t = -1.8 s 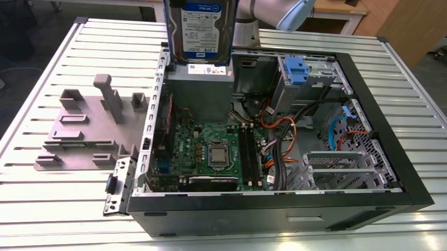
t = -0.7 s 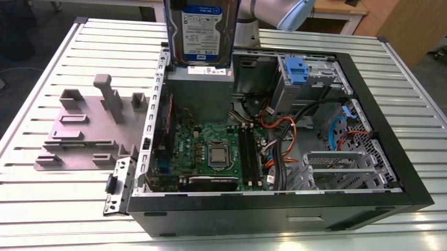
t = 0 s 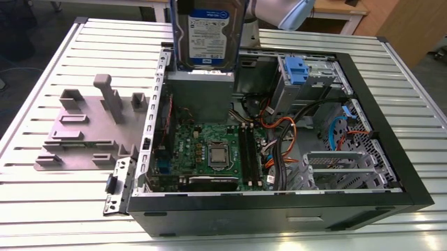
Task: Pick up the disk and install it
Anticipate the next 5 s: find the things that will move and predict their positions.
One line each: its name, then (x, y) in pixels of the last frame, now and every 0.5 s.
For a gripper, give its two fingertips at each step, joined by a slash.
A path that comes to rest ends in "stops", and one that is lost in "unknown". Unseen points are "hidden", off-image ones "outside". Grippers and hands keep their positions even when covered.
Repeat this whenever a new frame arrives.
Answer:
hard disk in blue caddy: (208, 31) (220, 33) (227, 35) (228, 39) (232, 43) (242, 45) (244, 45) (244, 45) (244, 46) stops
gripper: (188, 3)/(188, 13) (203, 5)/(203, 15) (207, 8)/(207, 18) (207, 14)/(208, 25) (211, 18)/(212, 29) (222, 21)/(223, 31) stops

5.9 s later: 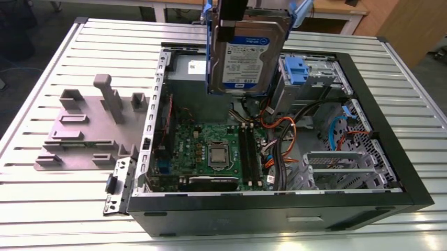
hard disk in blue caddy: (245, 52) (246, 56) (247, 60) (248, 63) (249, 67) (249, 70) (250, 74) (250, 77) (251, 81) (255, 82) (260, 83)
gripper: (224, 28)/(225, 40) (225, 32)/(226, 44) (225, 36)/(226, 48) (225, 39)/(226, 52) (226, 43)/(227, 55) (226, 46)/(227, 59) (226, 50)/(227, 64) (226, 54)/(228, 67) (227, 57)/(228, 71) (230, 58)/(232, 73) (235, 60)/(237, 74)

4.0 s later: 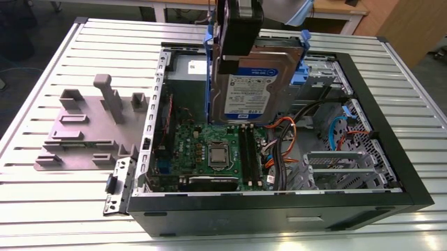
hard disk in blue caddy: (251, 81) (255, 82) (260, 83) (265, 84) (269, 85) (272, 87) (275, 89) (276, 91) (279, 93) (283, 95) (286, 96)
gripper: (227, 57)/(228, 71) (230, 58)/(232, 73) (235, 60)/(237, 74) (241, 61)/(243, 75) (245, 61)/(248, 76) (249, 62)/(252, 77) (250, 65)/(252, 79) (251, 67)/(253, 82) (252, 70)/(255, 85) (256, 71)/(259, 87) (261, 73)/(265, 88)

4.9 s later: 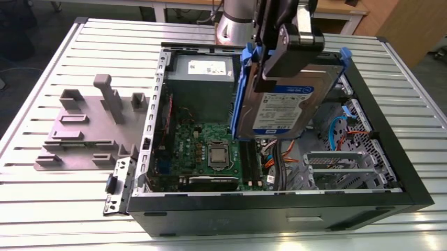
hard disk in blue caddy: (286, 96) (288, 97) (291, 98) (294, 99) (297, 101) (303, 103) (308, 105) (313, 106) (318, 108) (324, 109) (332, 111)
gripper: (260, 72)/(263, 88) (265, 73)/(268, 89) (267, 74)/(271, 90) (268, 75)/(272, 91) (272, 77)/(276, 93) (277, 80)/(282, 96) (282, 82)/(287, 98) (287, 83)/(293, 100) (293, 85)/(298, 102) (299, 86)/(305, 103) (306, 88)/(313, 105)

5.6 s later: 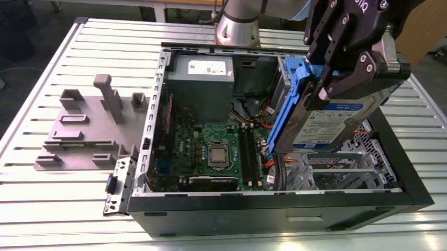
hard disk in blue caddy: (333, 111) (333, 111) (336, 111) (340, 112) (346, 113) (352, 114) (357, 115) (361, 115) (365, 116) (369, 117) (370, 118)
gripper: (307, 88)/(313, 105) (307, 88)/(313, 105) (307, 88)/(314, 105) (314, 89)/(320, 106) (322, 90)/(329, 107) (327, 92)/(334, 109) (333, 93)/(341, 110) (341, 94)/(349, 111) stops

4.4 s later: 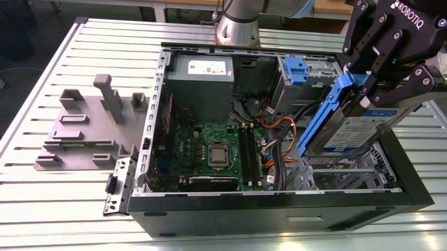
hard disk in blue caddy: (369, 116) (370, 118) (371, 119) (373, 120) (377, 121) (379, 123) (380, 124) (380, 125) (380, 127) stops
gripper: (343, 95)/(351, 111) (342, 95)/(351, 112) (345, 97)/(353, 114) (349, 99)/(358, 116) (353, 101)/(362, 117) (356, 102)/(365, 119) (358, 104)/(367, 121) (358, 105)/(366, 122) (357, 107)/(366, 124) (357, 109)/(365, 125) (356, 110)/(365, 127)

